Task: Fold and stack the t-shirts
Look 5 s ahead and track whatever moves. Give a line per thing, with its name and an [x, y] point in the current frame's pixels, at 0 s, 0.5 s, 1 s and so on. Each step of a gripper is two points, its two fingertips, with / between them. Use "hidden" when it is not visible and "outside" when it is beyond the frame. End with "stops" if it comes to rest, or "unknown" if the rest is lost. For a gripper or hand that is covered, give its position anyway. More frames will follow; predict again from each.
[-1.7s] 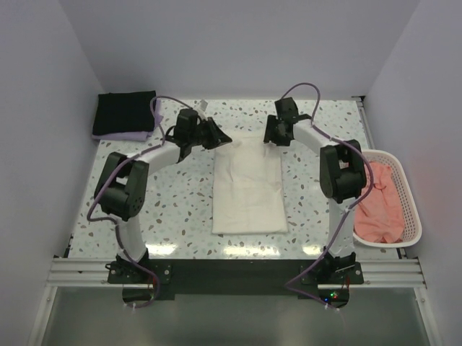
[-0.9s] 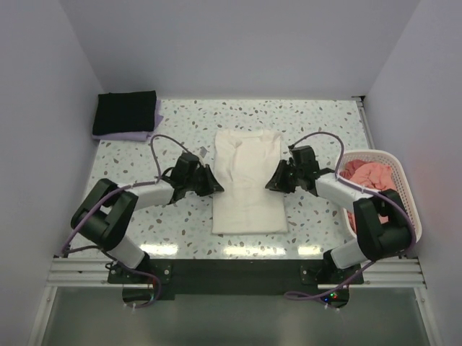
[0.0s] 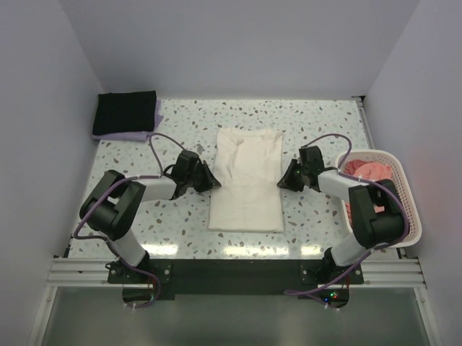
white t-shirt: [248, 181] [248, 181] [248, 181] [248, 181] [248, 181] [248, 182] [248, 185] [249, 188] [250, 179] [250, 170] [249, 158]
robot's left gripper: [219, 184]/[220, 184] [207, 183]/[214, 181] [199, 220]/[207, 217] [203, 225]/[209, 223] [209, 228]/[214, 227] [210, 228]/[210, 228] [208, 235]/[208, 235] [210, 227]/[210, 227] [216, 196]/[216, 196] [225, 149]/[225, 149] [224, 131]/[224, 131]
robot's right gripper: [278, 184]/[280, 185] [278, 194]/[286, 198] [277, 231]/[286, 235] [276, 229]/[283, 234] [275, 229]/[280, 233] [278, 232]/[278, 232] [281, 237]/[281, 237] [287, 233]/[287, 233] [285, 211]/[285, 211] [283, 162]/[283, 162] [277, 138]/[277, 138]

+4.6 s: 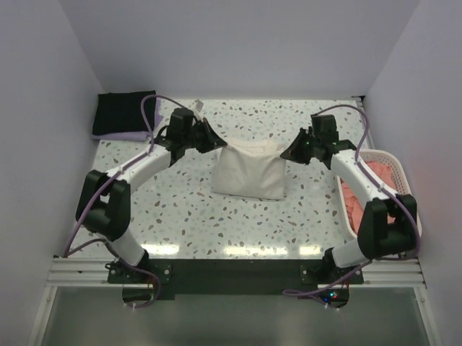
white t-shirt: [250, 169] [249, 155] [248, 149] stops
robot's left gripper: [226, 144]/[226, 144] [224, 130]/[224, 130] [211, 118]/[215, 114] [242, 135]/[242, 135] [233, 146]/[233, 146] [232, 139]/[232, 139] [225, 129]/[225, 129] [225, 128]/[225, 128] [222, 125]/[225, 123] [206, 127]/[217, 121] [207, 146]/[220, 142]
robot's right gripper: [283, 156]/[283, 156] [277, 137]/[277, 137] [281, 123]/[289, 130] [251, 143]/[257, 146] [265, 136]/[269, 140] [275, 133]/[279, 139] [261, 133]/[264, 138] [235, 156]/[239, 160] [236, 159]/[239, 163] [233, 152]/[241, 157] [249, 138]/[258, 143]

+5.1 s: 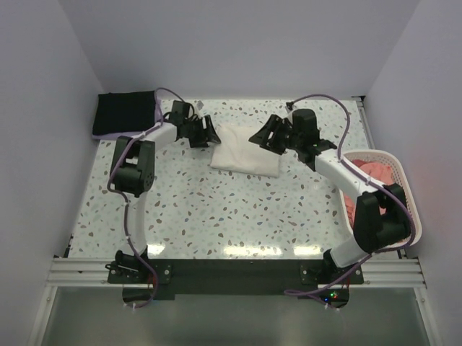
white t-shirt: [246, 150] [246, 150] [225, 140] [186, 133] [162, 124] [147, 111] [143, 106] [138, 99] [136, 102] [134, 108] [132, 112]
robot's left gripper: [209, 146]/[220, 142] [223, 148]/[226, 147] [207, 138]/[207, 138] [161, 126]/[161, 126] [139, 105]/[139, 105] [127, 89]/[128, 89] [122, 82]/[122, 82] [121, 73]/[122, 73] [121, 75]/[122, 75] [103, 87]/[109, 88] [108, 93]/[132, 89]
robot's right gripper: [250, 140]/[260, 145] [254, 152]/[265, 157] [264, 166]/[275, 170] [271, 184]/[283, 187] [275, 197]/[287, 199] stops

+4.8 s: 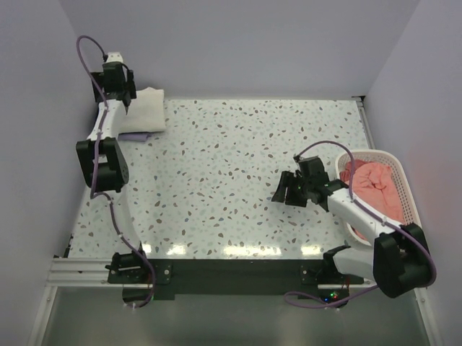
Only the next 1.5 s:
robot's left gripper: [101, 93]/[125, 91] [136, 108]/[159, 101] [202, 158]/[226, 162] [219, 181]/[242, 190]
robot's right gripper: [272, 199]/[285, 202] [274, 194]/[286, 196] [280, 191]/[293, 193] [285, 186]/[298, 189]

